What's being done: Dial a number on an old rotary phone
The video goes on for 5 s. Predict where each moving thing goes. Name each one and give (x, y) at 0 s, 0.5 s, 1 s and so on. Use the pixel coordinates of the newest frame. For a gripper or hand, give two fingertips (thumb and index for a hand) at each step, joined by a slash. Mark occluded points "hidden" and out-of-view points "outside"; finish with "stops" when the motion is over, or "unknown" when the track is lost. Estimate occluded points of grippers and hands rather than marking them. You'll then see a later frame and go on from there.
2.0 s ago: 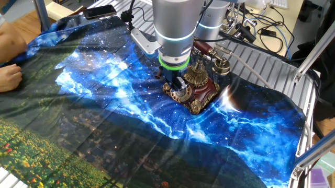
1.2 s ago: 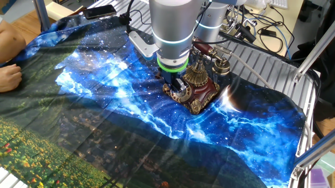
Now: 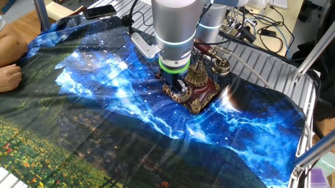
hand on the right: outside outside outside outside outside outside outside (127, 63)/(132, 56) (144, 67)/(153, 60) (162, 71)/(174, 63) (169, 73)/(183, 65)
gripper: (176, 91)/(175, 89) (177, 91)/(176, 89) (178, 91)/(177, 90) (178, 91)/(177, 90) (178, 92)/(177, 90) (178, 93)/(177, 91) (177, 94)/(177, 93) (177, 95)/(177, 94) (177, 97)/(176, 96) stops

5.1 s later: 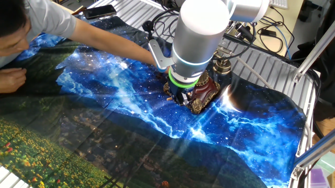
small wooden stick: (172, 98) (172, 100) (172, 102) (171, 103) (171, 105) (169, 105) (167, 105) (166, 104) (167, 100) stops
hand on the right: (169, 73)/(183, 65) (169, 73)/(184, 64) (169, 73)/(185, 64) (169, 73)/(185, 63) (169, 73)/(186, 63) (169, 73)/(185, 63) (168, 73)/(183, 64) (165, 73)/(180, 65) (160, 75)/(174, 67) (161, 77)/(175, 67) (163, 84)/(177, 70)
gripper: (177, 100)/(176, 98) (176, 102)/(176, 100) (176, 103)/(175, 102) (175, 105)/(174, 103) (174, 107)/(174, 105) (174, 110)/(173, 108) (171, 109)/(170, 107) (171, 103)/(170, 102) (173, 101)/(172, 99) (173, 99)/(172, 98) (174, 98)/(172, 97)

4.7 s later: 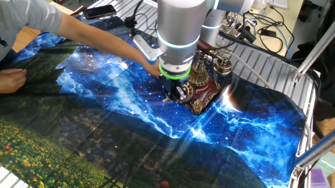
small wooden stick: (167, 99) (167, 100) (167, 99) (168, 98) (168, 97) (169, 97) (170, 97) (171, 96) (171, 95) (173, 92) (174, 90)
hand on the left: (23, 69)/(26, 72) (26, 69)/(30, 72) (40, 70)/(46, 75) (94, 86)/(98, 93) (156, 99)/(157, 105) (168, 97)/(168, 102) (167, 96)/(169, 100) (141, 93)/(141, 98) (67, 84)/(68, 89) (42, 70)/(43, 74) (38, 64)/(39, 68)
hand on the right: (162, 77)/(175, 67) (163, 86)/(177, 70) (163, 88)/(178, 70) stops
gripper: (173, 100)/(172, 99) (173, 100)/(172, 99) (173, 97)/(172, 96) (173, 98)/(172, 97) (173, 99)/(172, 97) (173, 98)/(172, 97) (173, 98)/(172, 97) (173, 98)/(172, 97) (173, 97)/(172, 95) (175, 91)/(173, 90) (176, 89)/(175, 88)

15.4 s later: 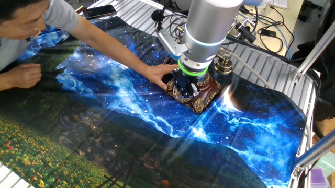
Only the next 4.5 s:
small wooden stick: (184, 94) (185, 95) (186, 95) (186, 96) (187, 97) (187, 97) (186, 98) (185, 99) (184, 100) (183, 101)
gripper: (183, 95)/(182, 94) (184, 97)/(183, 95) (184, 97)/(183, 96) (184, 98)/(183, 97) (184, 99)/(183, 98) (184, 100)/(183, 99) (184, 101)/(183, 100) (184, 102)/(183, 101) stops

